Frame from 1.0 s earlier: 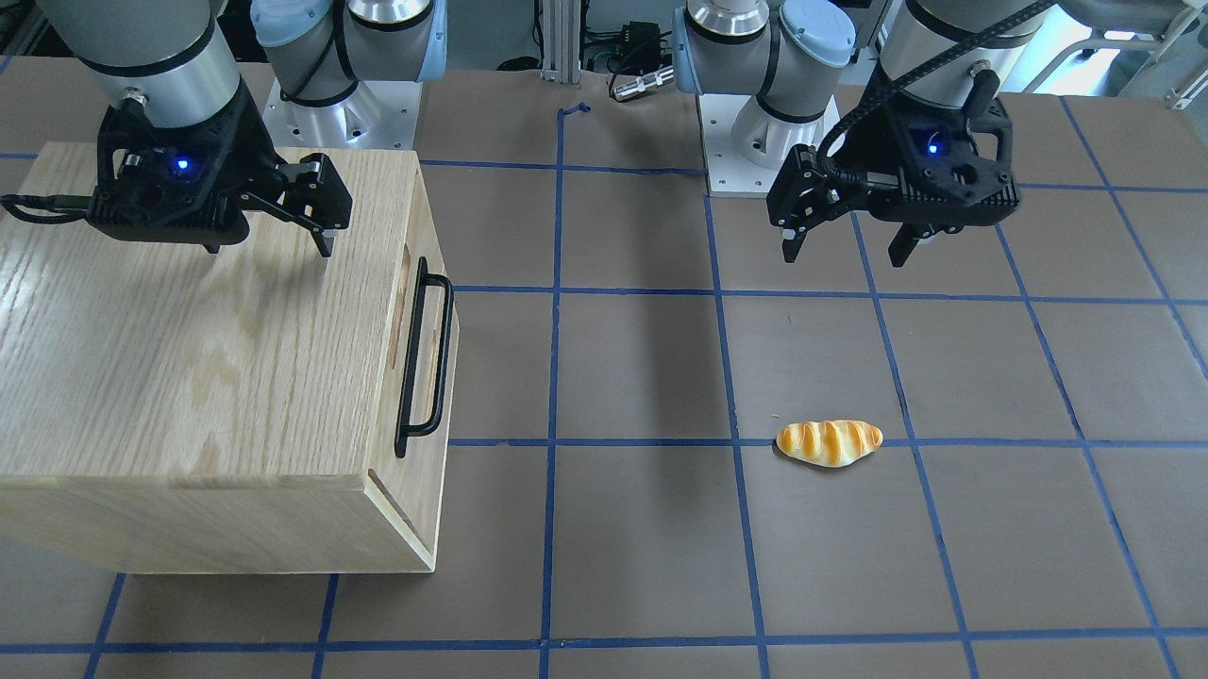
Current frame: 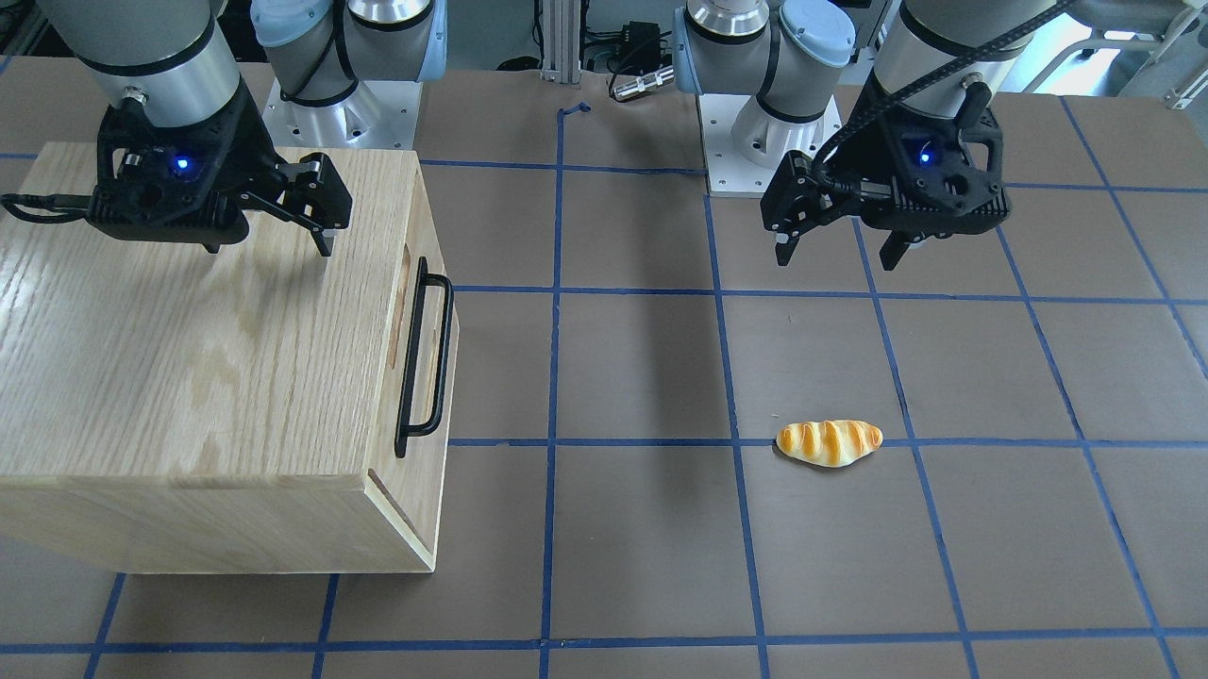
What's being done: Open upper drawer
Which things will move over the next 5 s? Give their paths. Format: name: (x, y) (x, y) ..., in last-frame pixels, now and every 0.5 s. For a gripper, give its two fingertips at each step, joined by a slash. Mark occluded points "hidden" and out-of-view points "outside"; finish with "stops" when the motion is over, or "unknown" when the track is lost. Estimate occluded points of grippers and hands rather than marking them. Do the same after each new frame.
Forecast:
robot's left gripper: (878, 264)/(783, 261) (870, 267)/(776, 262) (834, 290)/(742, 288) (669, 348)/(582, 334) (538, 359)/(455, 344) (518, 349)/(438, 334) (513, 350)/(433, 335) (509, 354)/(430, 339) (505, 359)/(426, 343) (508, 364)/(430, 348) (527, 372)/(447, 357)

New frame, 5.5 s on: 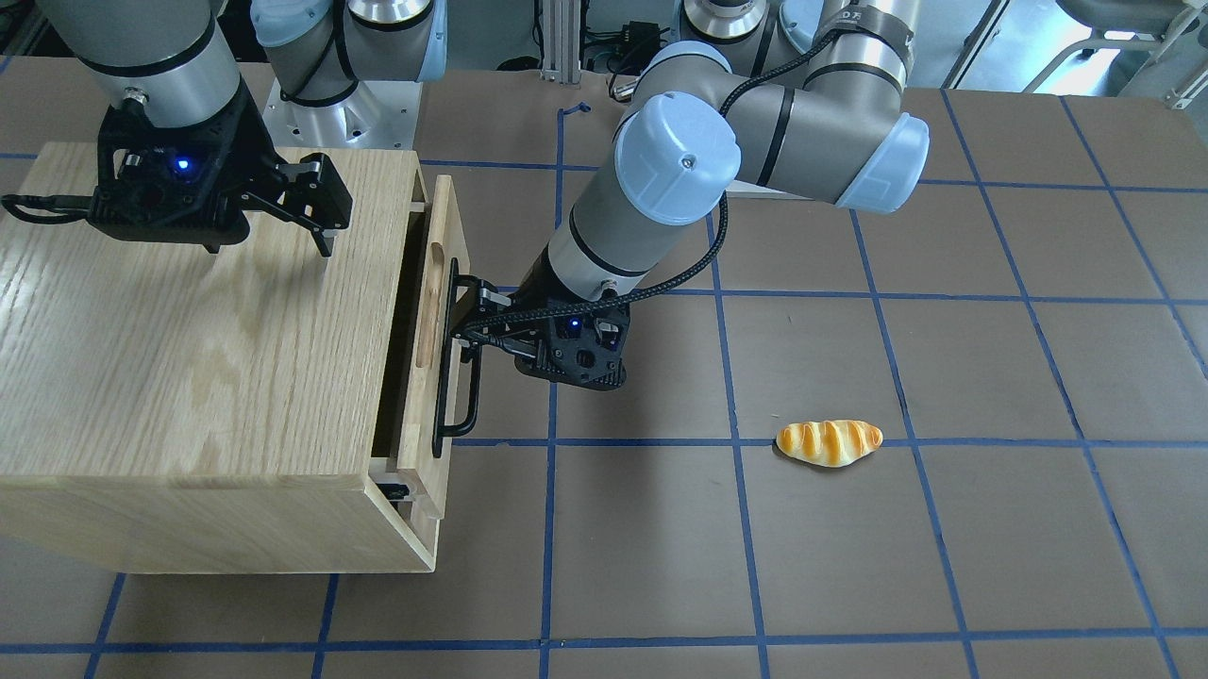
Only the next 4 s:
wooden upper drawer with black handle: (268, 345) (297, 345) (327, 345) (350, 345) (373, 345) (390, 345) (407, 345) (421, 345) (421, 345)
robot's left gripper: (548, 374)/(468, 358) (572, 384)/(492, 369) (607, 388)/(529, 375) (636, 382)/(558, 369) (652, 377)/(575, 365) (677, 375)/(602, 362) (697, 373)/(622, 360) (722, 365)/(647, 354) (832, 289)/(745, 285)

